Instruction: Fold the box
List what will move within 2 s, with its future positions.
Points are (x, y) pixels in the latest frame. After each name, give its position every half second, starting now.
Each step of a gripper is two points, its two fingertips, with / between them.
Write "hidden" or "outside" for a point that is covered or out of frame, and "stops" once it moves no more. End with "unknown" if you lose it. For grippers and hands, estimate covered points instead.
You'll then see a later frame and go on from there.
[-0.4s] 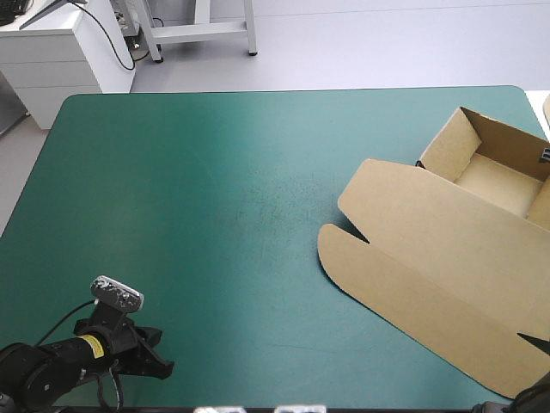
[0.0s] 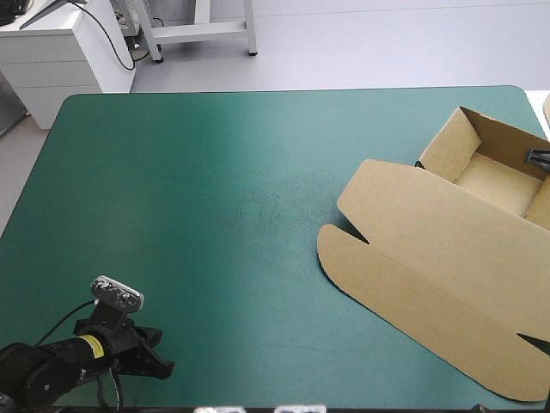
right gripper: (525, 161)/(529, 151) (481, 256)/(489, 252) (474, 292)/(482, 288) (467, 327)/(475, 324) (463, 349)/(471, 347)

